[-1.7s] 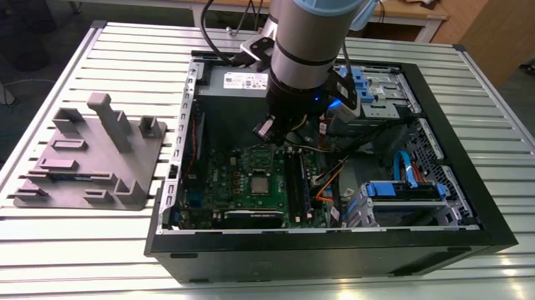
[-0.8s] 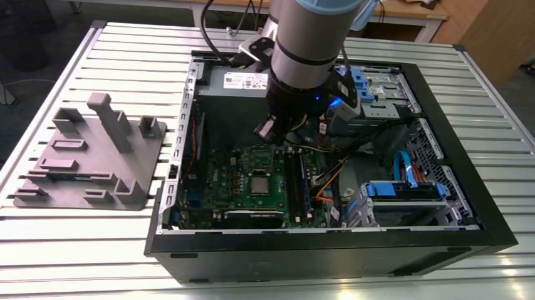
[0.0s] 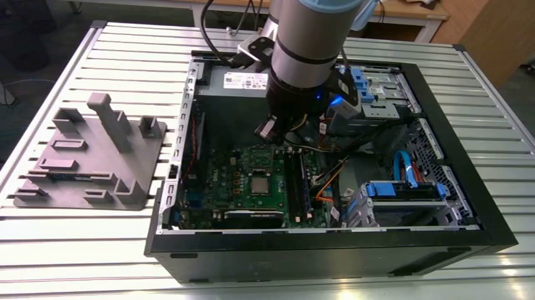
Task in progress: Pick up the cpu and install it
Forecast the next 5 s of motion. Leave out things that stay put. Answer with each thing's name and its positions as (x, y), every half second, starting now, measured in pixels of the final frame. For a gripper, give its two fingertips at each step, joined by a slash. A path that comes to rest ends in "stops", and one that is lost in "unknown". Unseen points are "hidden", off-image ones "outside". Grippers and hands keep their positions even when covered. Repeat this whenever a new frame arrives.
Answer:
metal CPU socket load plate: (260, 160) (260, 160) (260, 161) (260, 161) (260, 163) (260, 170) (260, 178) (260, 186) stops
gripper: (279, 144)/(279, 145) (279, 145)/(279, 145) (279, 146)/(279, 146) (279, 148)/(279, 148) (279, 149)/(279, 149) (279, 152)/(279, 152) (280, 156)/(280, 156) stops

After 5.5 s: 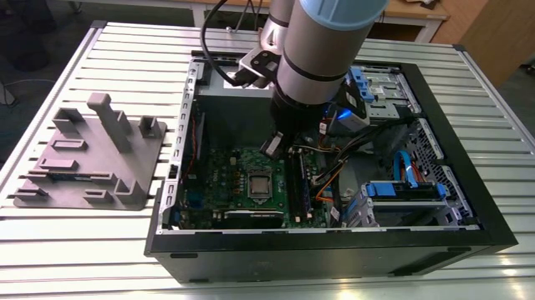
gripper: (283, 158)/(283, 158) (283, 157)/(283, 157) (283, 156)/(283, 156) (283, 155)/(283, 155) (283, 155)/(283, 155) (283, 158)/(283, 158) (282, 162)/(282, 162) (281, 164)/(280, 164) (275, 164)/(275, 164) (271, 164)/(271, 164) (271, 164)/(271, 164)

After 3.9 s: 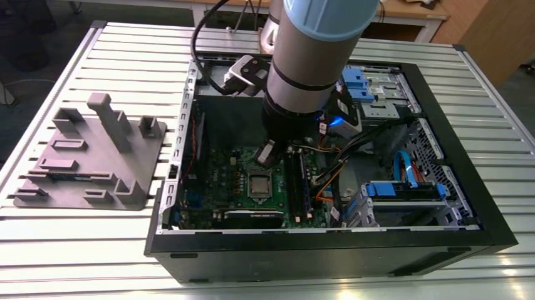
gripper: (276, 164)/(276, 164) (271, 164)/(271, 164) (271, 164)/(271, 164) (271, 164)/(271, 164) (271, 164)/(271, 164) (271, 164)/(271, 164) (271, 162)/(271, 162) (271, 160)/(271, 160) (271, 158)/(271, 158) (271, 155)/(271, 155) (271, 154)/(271, 154)

